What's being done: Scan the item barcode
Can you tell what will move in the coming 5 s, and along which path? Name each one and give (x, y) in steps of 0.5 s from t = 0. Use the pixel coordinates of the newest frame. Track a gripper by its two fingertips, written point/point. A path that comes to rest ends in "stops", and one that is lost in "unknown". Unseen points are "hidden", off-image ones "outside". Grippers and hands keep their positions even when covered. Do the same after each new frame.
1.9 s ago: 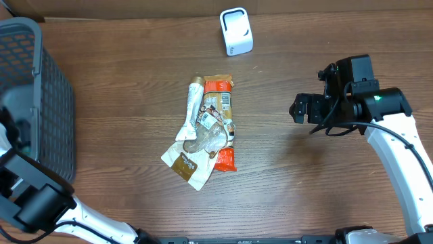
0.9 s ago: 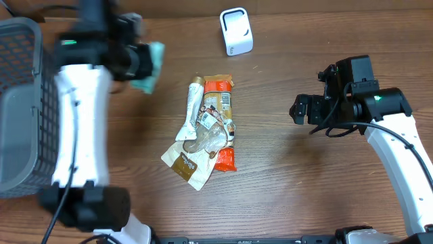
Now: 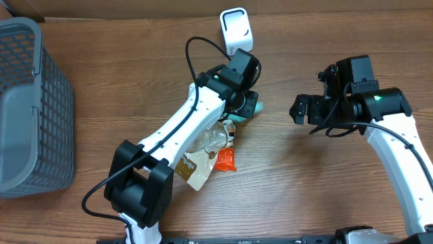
teal wipes packet: (244, 111) (251, 121) (251, 121) (251, 121) (249, 121) (248, 121) (248, 121) (248, 121) (249, 124) (258, 125) (260, 127)
robot's left gripper: (238, 105)/(249, 108) (213, 89)/(246, 93) (154, 55)/(189, 47) (147, 55)/(182, 46) stops
robot's right gripper: (291, 113)/(324, 116) (287, 112)/(318, 117) (262, 112)/(270, 114) (257, 126)/(260, 127) (258, 124)/(260, 125) (246, 122)/(264, 127) (271, 118)/(296, 118) (254, 108)/(263, 109) (242, 129)/(254, 132) (274, 123)/(293, 119) (270, 107)/(297, 104)

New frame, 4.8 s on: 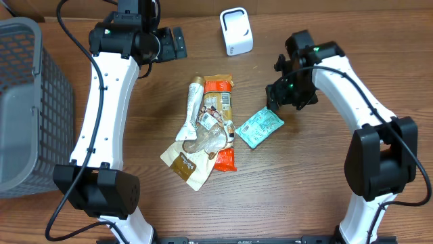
teal wipes packet: (260, 127) (260, 127) (258, 130) (250, 139) (260, 96) (259, 58) hidden hidden hidden hidden (255, 21)
robot's right gripper: (269, 107)/(294, 104) (271, 112)/(292, 107) (257, 125)/(274, 121) (252, 136)/(252, 136) (269, 97)/(269, 97) (270, 61)/(270, 61) outside outside (249, 6)/(249, 6) (249, 7)/(250, 7) (244, 10)/(244, 10)

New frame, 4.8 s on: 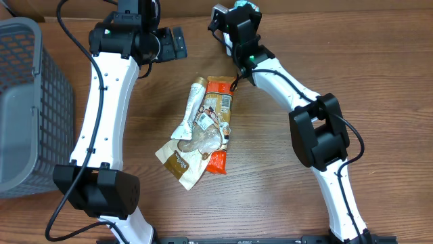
teal wipes packet: (245, 12) (271, 35) (297, 58) (340, 95) (329, 117) stops
beige and brown snack pouch: (195, 146) (195, 146) (195, 146) (195, 146) (195, 146) (195, 146) (195, 146) (194, 146) (206, 144) (231, 143) (245, 143)
robot's right gripper: (248, 8)/(248, 8) (249, 14)/(249, 13) (303, 56)/(303, 56) (350, 98)/(350, 98) (336, 114)/(355, 124) (292, 78)/(312, 84) (219, 116)/(238, 119) (210, 141)/(223, 143) (223, 143)/(223, 143) (258, 127)/(258, 127) (255, 124)/(271, 122)

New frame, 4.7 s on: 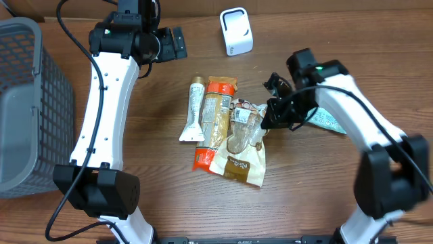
beige and brown snack pouch: (242, 142) (246, 143) (250, 144) (247, 144) (244, 146) (240, 160) (243, 145) (245, 130) (245, 140) (248, 130) (253, 111)
robot's right gripper: (263, 128)/(263, 128) (259, 118)/(279, 120) (259, 131)/(276, 138) (236, 130)/(245, 134) (234, 131)/(240, 134) (235, 146)/(247, 153) (240, 139)/(244, 141) (237, 123)/(251, 122) (244, 134)/(248, 135) (251, 124)/(251, 124) (255, 93)/(255, 93)

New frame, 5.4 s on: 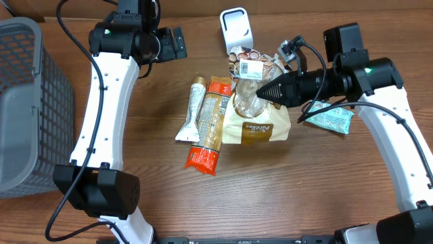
beige and brown snack pouch: (256, 97) hidden (283, 2) (265, 8) (257, 13) (264, 22) (289, 43) (323, 79) (335, 100) stops
robot's right gripper: (259, 94)/(259, 94) outside outside (262, 7)/(262, 7) (259, 13)/(259, 13) (259, 14)/(259, 14) (286, 24)/(286, 24) (324, 76)/(324, 76) (339, 98)/(349, 110) (353, 76)/(368, 93) (260, 79)/(283, 85)

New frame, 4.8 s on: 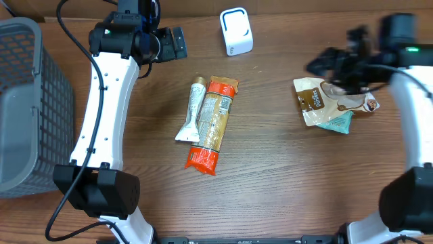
orange spaghetti pack: (212, 125) (212, 125) (220, 126) (239, 126) (258, 127) (257, 127) (244, 128) (244, 128) (242, 127) (252, 107) (258, 77)
robot's right gripper: (304, 69)/(325, 79) (227, 106)/(246, 110) (215, 124)/(230, 128) (215, 130)/(216, 130) (259, 127)/(259, 127) (234, 137)/(253, 126) (245, 134)/(272, 124) (242, 154)/(264, 144) (248, 150)/(252, 148) (254, 134)/(257, 134) (257, 103)/(258, 103)

